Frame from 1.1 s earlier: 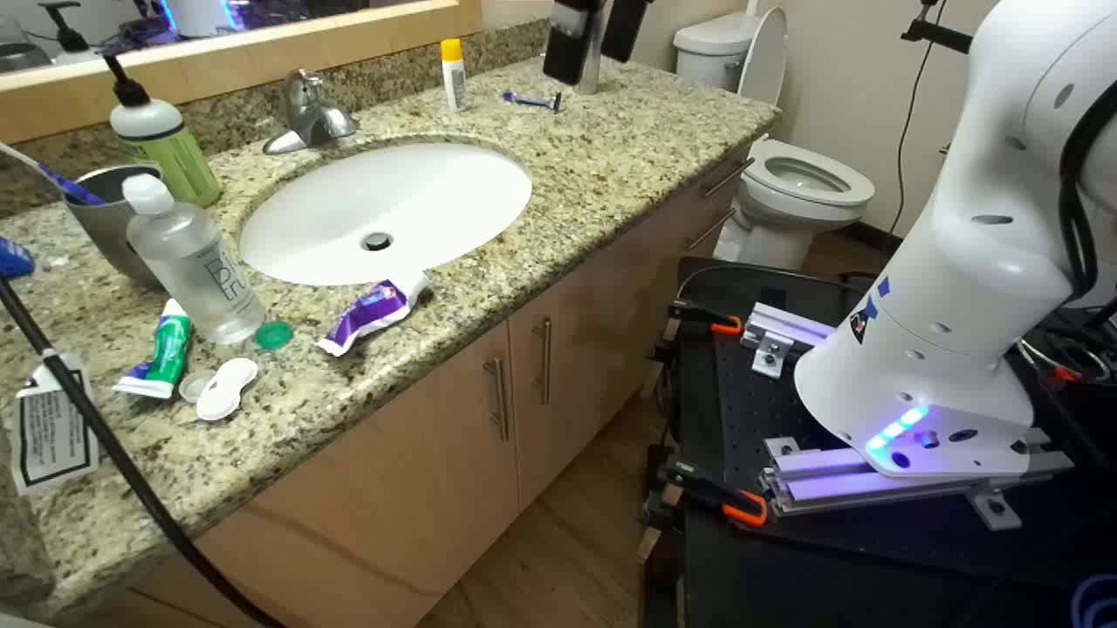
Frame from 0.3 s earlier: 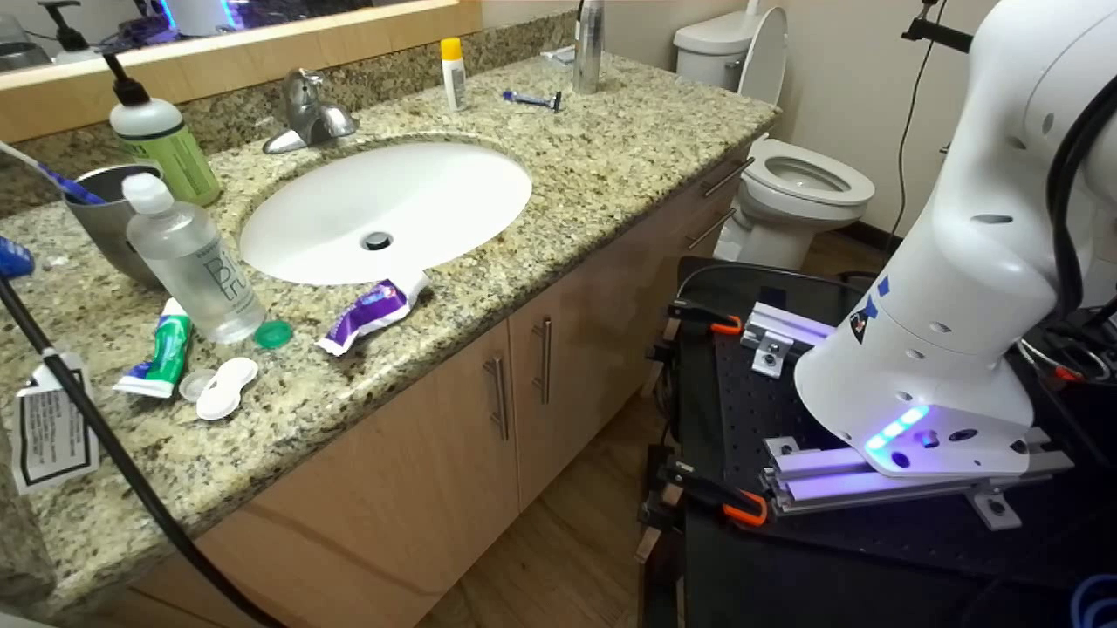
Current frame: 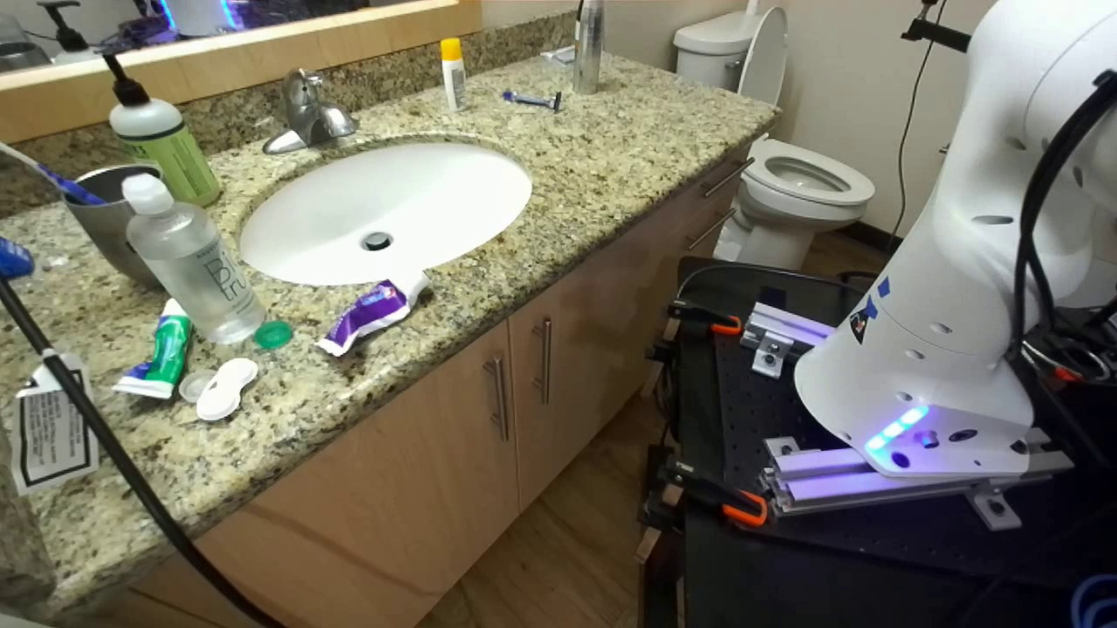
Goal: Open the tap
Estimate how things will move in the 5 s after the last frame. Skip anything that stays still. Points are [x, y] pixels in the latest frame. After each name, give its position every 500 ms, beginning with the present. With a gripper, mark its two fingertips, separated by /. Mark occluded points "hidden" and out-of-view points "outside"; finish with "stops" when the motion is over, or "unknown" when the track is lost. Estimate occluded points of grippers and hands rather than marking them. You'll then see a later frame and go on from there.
gripper: outside outside outside outside [425, 26]/[369, 34] [411, 50]/[353, 62] [396, 54]/[337, 64] [348, 71]/[285, 75] [358, 75]/[299, 81] [345, 82]/[303, 86] [319, 83]/[299, 85]

